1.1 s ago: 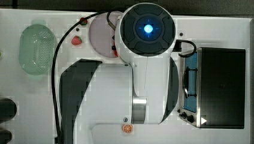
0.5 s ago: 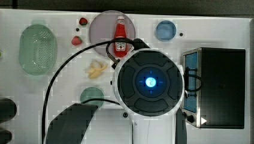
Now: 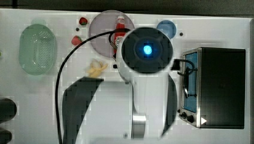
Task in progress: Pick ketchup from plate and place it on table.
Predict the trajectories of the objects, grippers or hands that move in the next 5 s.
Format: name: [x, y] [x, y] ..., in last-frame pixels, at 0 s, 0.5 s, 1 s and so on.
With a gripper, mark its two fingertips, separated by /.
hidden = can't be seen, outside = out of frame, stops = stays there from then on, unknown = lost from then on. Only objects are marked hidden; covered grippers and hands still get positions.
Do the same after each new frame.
red ketchup bottle: [121, 37] [121, 37] hidden hidden hidden hidden hidden hidden hidden hidden [143, 57]
gripper: [143, 82]/[124, 64] [138, 68]/[121, 56] [135, 58]/[117, 51] [133, 52]/[115, 48] [132, 49]/[115, 47] [130, 42]/[114, 40] [126, 40]/[114, 39] [126, 40]/[115, 38] [131, 42]/[118, 41] [149, 55]/[133, 50] [145, 78]/[132, 73]

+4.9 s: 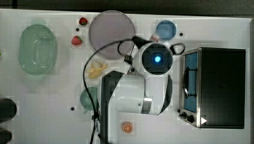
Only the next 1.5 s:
red ketchup bottle: [143, 57] hidden [137, 75] [137, 73]
gripper: [148, 68]/[134, 64] [140, 96]/[130, 92] [144, 83]/[129, 77] [144, 72]/[126, 66]

